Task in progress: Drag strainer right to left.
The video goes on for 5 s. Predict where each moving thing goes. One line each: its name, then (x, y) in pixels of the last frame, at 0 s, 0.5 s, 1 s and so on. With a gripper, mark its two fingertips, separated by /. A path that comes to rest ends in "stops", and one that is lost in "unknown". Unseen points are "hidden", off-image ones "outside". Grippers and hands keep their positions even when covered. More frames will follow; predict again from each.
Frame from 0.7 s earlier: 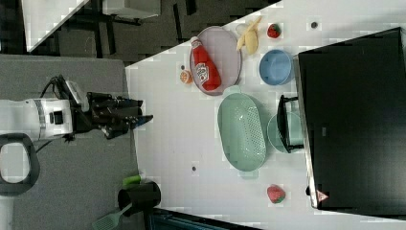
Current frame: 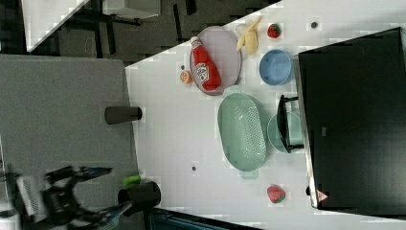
green oval strainer: (243, 132) (243, 132) (243, 132) (243, 132) (239, 133) (234, 134) (223, 135) (207, 137) (191, 139) (183, 139) (175, 139)
black robot gripper: (112, 170)/(131, 203) (159, 149)/(173, 180) (206, 129)/(215, 157) (236, 126)/(242, 152) (237, 127)/(242, 152) (232, 127)/(236, 152) (221, 129)/(225, 152) (206, 131)/(209, 154) (193, 133)/(195, 156) (184, 132)/(186, 154) (175, 132)/(177, 152)

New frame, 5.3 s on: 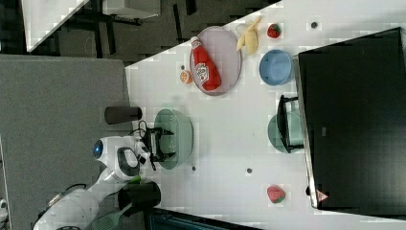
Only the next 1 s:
black robot gripper: (174, 133)/(176, 153) (170, 132)/(172, 152) (162, 132)/(167, 152)

